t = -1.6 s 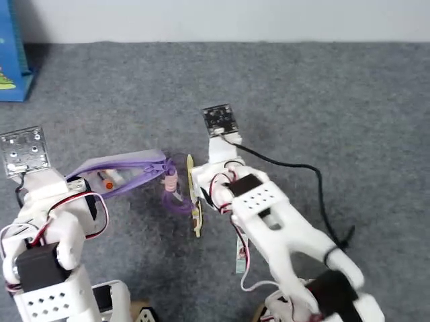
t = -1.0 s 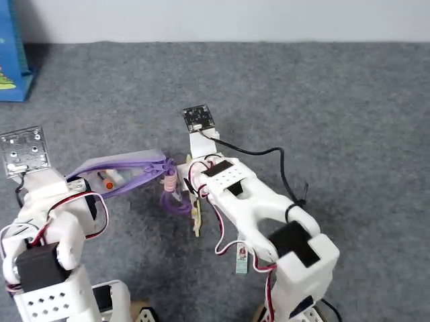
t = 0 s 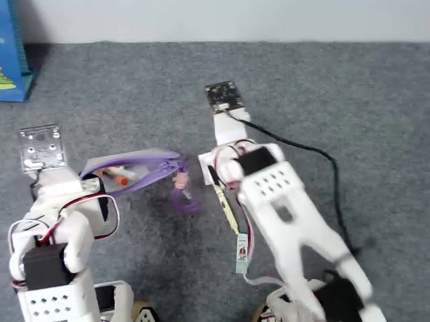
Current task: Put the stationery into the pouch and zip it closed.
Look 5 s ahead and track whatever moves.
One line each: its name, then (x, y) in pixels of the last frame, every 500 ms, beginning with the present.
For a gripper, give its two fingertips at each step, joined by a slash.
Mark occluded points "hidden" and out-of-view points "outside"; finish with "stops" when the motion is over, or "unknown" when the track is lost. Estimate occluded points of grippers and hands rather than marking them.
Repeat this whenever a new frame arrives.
pale yellow pen: (220, 195) (219, 196) (219, 197) (225, 199) (231, 194) (192, 177) (163, 165) (152, 159) (144, 155) (138, 157) (134, 164)
orange and black pen: (114, 176) (119, 175) (123, 174) (123, 173) (124, 172) (124, 171) (125, 171) (124, 170) (123, 168) (125, 168) (129, 168)
right gripper: (211, 184)/(218, 181) (209, 184)/(218, 180) (208, 182)/(217, 178) (213, 179)/(220, 175) (219, 176)/(228, 172) (180, 167)/(193, 159) (154, 151)/(169, 140) (145, 145)/(160, 135) (140, 142)/(154, 133) (157, 160)/(173, 153) (190, 193)/(209, 187)

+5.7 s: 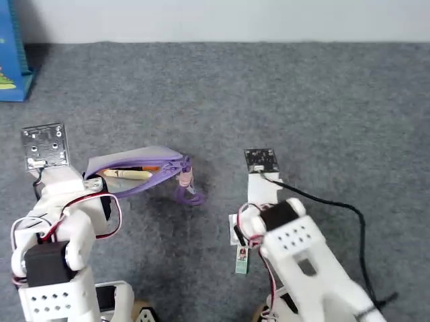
mint green eraser: (242, 254) (239, 254) (232, 258) (231, 230) (191, 189) (153, 152) (142, 153) (137, 163) (129, 174) (116, 175) (114, 175)
right gripper: (236, 239)/(259, 234) (230, 244)/(250, 241) (226, 246)/(239, 245) (224, 220)/(239, 218) (184, 177)/(200, 170) (148, 142)/(164, 134) (138, 148)/(153, 138) (133, 163)/(147, 151) (134, 162)/(150, 146) (161, 151)/(176, 141) (186, 169)/(208, 158)

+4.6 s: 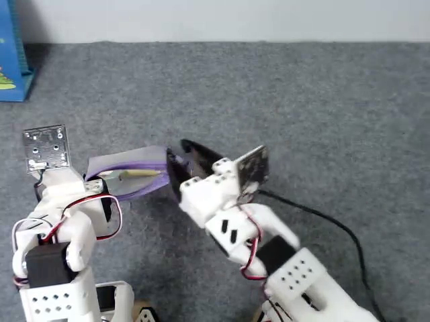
purple mesh zipper pouch: (134, 172) (134, 172) (134, 171) (134, 170) (140, 171) (171, 177) (202, 183) (227, 188) (230, 183) (233, 179) (234, 177)
pale yellow pen: (132, 173) (132, 173) (132, 172) (132, 171) (138, 172) (166, 172) (193, 172) (216, 171) (216, 170) stops
left gripper: (90, 179)/(95, 178) (90, 179)/(95, 178) (90, 179)/(96, 178) (91, 178)/(96, 177) (96, 176)/(104, 176) (119, 173)/(136, 181) (141, 171)/(167, 186) (161, 169)/(195, 192) (172, 175)/(205, 198) (184, 180)/(215, 205) (189, 184)/(221, 212)
right gripper: (167, 148)/(182, 140) (190, 174)/(215, 163) (180, 171)/(201, 160) (188, 170)/(201, 162) (198, 188)/(211, 179) (203, 201)/(217, 193) (208, 214)/(223, 207) (212, 224)/(228, 218) (215, 219)/(232, 212) (218, 214)/(236, 207) (221, 209)/(239, 203)

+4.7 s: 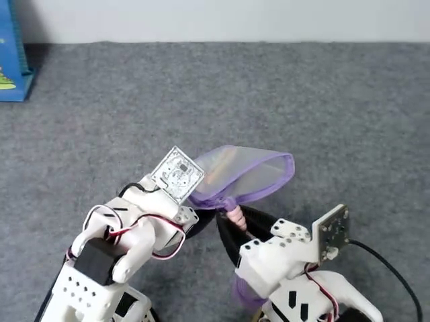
purple mesh zipper pouch: (234, 177) (234, 177) (233, 177) (229, 175) (223, 164) (225, 157) (239, 149) (229, 147) (237, 161) (241, 174) (245, 181)
pale yellow pen: (216, 167) (217, 168) (218, 169) (217, 169) (218, 162) (220, 158) (229, 161) hidden hidden (238, 175) (245, 182)
orange and black pen: (216, 171) (217, 171) (217, 172) (216, 172) hidden hidden (228, 166) hidden hidden hidden hidden
left gripper: (188, 182)/(219, 207) (189, 184)/(222, 214) (190, 186)/(223, 218) (192, 185)/(213, 208) (192, 185)/(201, 194) (190, 187)/(196, 194) (188, 191)/(198, 198) (186, 186)/(221, 211) (189, 178)/(221, 202) (198, 181)/(224, 209) (208, 182)/(229, 213)
right gripper: (219, 212)/(237, 205) (222, 207)/(240, 202) (222, 205)/(241, 200) (214, 210)/(233, 204) (214, 199)/(232, 195) (230, 171)/(247, 167) (257, 140)/(275, 139) (223, 162)/(242, 159) (221, 173)/(240, 169) (218, 186)/(237, 180) (224, 197)/(244, 191)

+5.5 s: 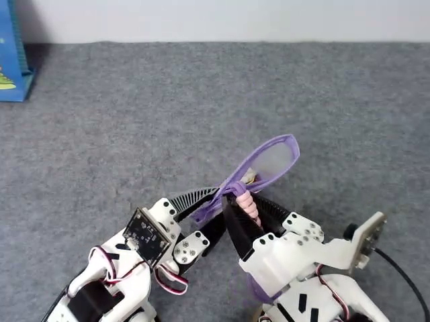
purple mesh zipper pouch: (245, 179) (242, 176) (244, 175) (245, 173) (243, 171) (220, 179) (208, 190) (213, 175) (217, 161) (220, 149) (215, 150)
left gripper: (219, 188)/(227, 208) (217, 189)/(225, 199) (217, 191)/(227, 199) (205, 190)/(224, 201) (184, 187)/(218, 203) (120, 174)/(172, 184) (87, 175)/(142, 174) (89, 175)/(143, 174) (92, 175)/(145, 174) stops
right gripper: (224, 197)/(245, 191) (249, 168)/(268, 165) (287, 138)/(304, 138) (297, 131)/(314, 131) (290, 131)/(308, 131) (230, 152)/(249, 149) (209, 168)/(227, 163) (202, 151)/(228, 142) (196, 134)/(228, 122) (191, 120)/(227, 105) (194, 113)/(219, 103)

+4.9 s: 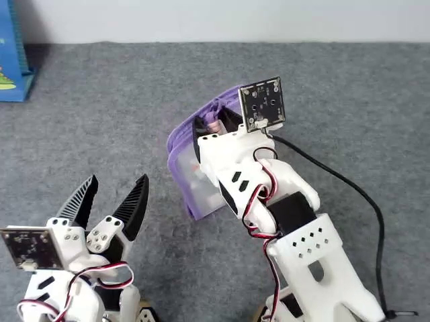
purple mesh zipper pouch: (217, 152) (206, 146) (204, 160) (201, 175) stops
left gripper: (94, 174)/(146, 174) (94, 174)/(146, 174) (95, 175)/(147, 174) (97, 175)/(148, 174) (96, 175)/(122, 174) (107, 178)/(111, 178) (120, 195)/(124, 195) (130, 213)/(134, 214) (132, 219)/(136, 220) stops
right gripper: (196, 117)/(222, 106) (183, 100)/(206, 91) (190, 124)/(214, 114) (197, 148)/(221, 137) (238, 169)/(258, 162) (271, 202)/(280, 199) (268, 211)/(275, 208) (272, 215)/(277, 213) (278, 226)/(283, 224) (293, 234)/(298, 234) (294, 234)/(299, 234)

